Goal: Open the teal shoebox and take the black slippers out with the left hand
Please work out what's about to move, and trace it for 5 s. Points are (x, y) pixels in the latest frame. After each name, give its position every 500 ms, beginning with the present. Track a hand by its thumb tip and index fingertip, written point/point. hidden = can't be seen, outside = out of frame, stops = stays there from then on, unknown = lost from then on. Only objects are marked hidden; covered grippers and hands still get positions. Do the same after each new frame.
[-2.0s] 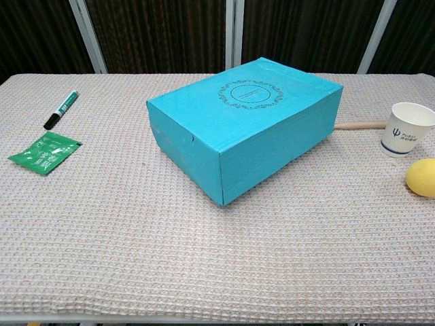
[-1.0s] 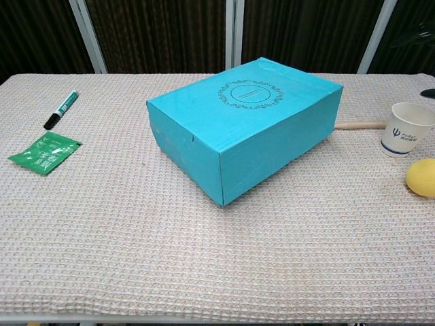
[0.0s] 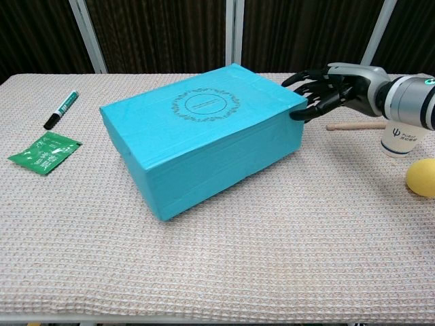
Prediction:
teal shoebox: (202, 137) (176, 141) (176, 142) (176, 142) (176, 142) (178, 138) (182, 117) (173, 104) (170, 109) (172, 122) (173, 124)
black slipper: hidden hidden hidden hidden hidden hidden (192, 131) (189, 127) (184, 124) stops
left robot hand: outside outside (33, 147)/(69, 79) (62, 170)/(97, 103) (90, 176)/(122, 106) (94, 149)/(112, 107) (96, 125)/(104, 89) (84, 90)/(79, 56) (52, 77)/(49, 33) (9, 69)/(21, 21) (66, 82)/(86, 25)
right robot hand: (290, 115)/(282, 85) (269, 93)/(264, 54) outside outside outside outside outside outside outside outside outside

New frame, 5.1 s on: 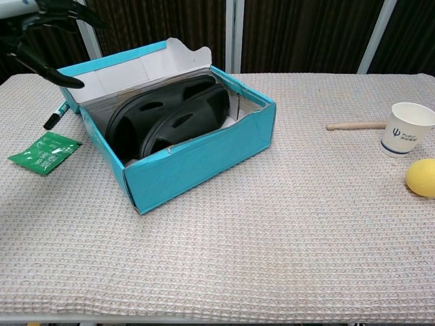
teal shoebox: (173, 124) (173, 124) (173, 124) (173, 124) (173, 124) (173, 124) (173, 124) (173, 124) (189, 121) stops
black slipper: (184, 125) (184, 125) (184, 125) (185, 125) (183, 124) (179, 123) (177, 126) (178, 124) (179, 88) (138, 42) (33, 82)
black slipper: (160, 114) (160, 114) (160, 114) (160, 114) (160, 114) (160, 114) (160, 114) (160, 114) (177, 113) stops
left robot hand: (83, 86)/(103, 27) (123, 114)/(165, 60) (143, 135)/(197, 84) (158, 142)/(216, 89) (163, 145)/(219, 89) (157, 146)/(214, 91) (146, 145)/(204, 102) (149, 141)/(204, 104) (137, 95)/(193, 50) (75, 48)/(132, 8) (0, 71)/(20, 29)

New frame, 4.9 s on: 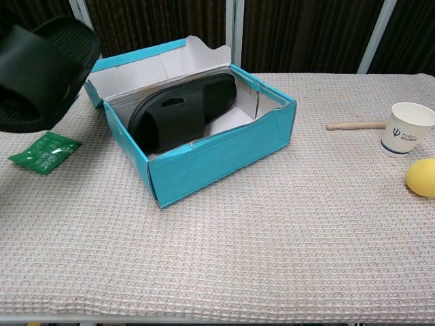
teal shoebox: (192, 120) (192, 120) (192, 120) (192, 120) (192, 120) (192, 120) (195, 119) (198, 117) stops
black slipper: (37, 77) (2, 115) (27, 137) (29, 160) stops
black slipper: (181, 113) (181, 113) (181, 113) (181, 113) (181, 113) (181, 113) (183, 111) (187, 109) stops
left robot hand: (0, 71)/(20, 29) outside (0, 136)/(26, 101) (3, 116)/(14, 80) (44, 84)/(74, 20) (117, 109)/(166, 67) (135, 120)/(194, 85) (149, 123)/(213, 88) (161, 124)/(222, 91) (160, 123)/(217, 94) (155, 122)/(212, 97)

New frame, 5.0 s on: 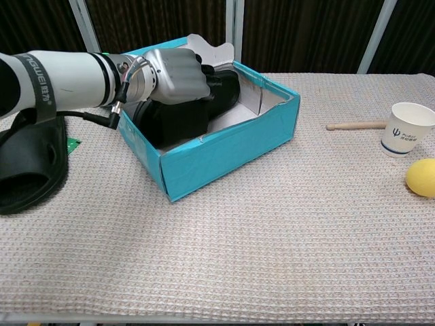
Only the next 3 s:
teal shoebox: (198, 117) (200, 117) (207, 117) stops
black slipper: (186, 109) (188, 103) (188, 76) (207, 70) (256, 127) (276, 178) (272, 203)
left robot hand: (155, 122)/(212, 97) (154, 99)/(210, 75) (144, 69)/(202, 39) (152, 63)/(221, 22) (193, 115)/(279, 78) (229, 146)/(308, 105) (235, 126)/(296, 42)

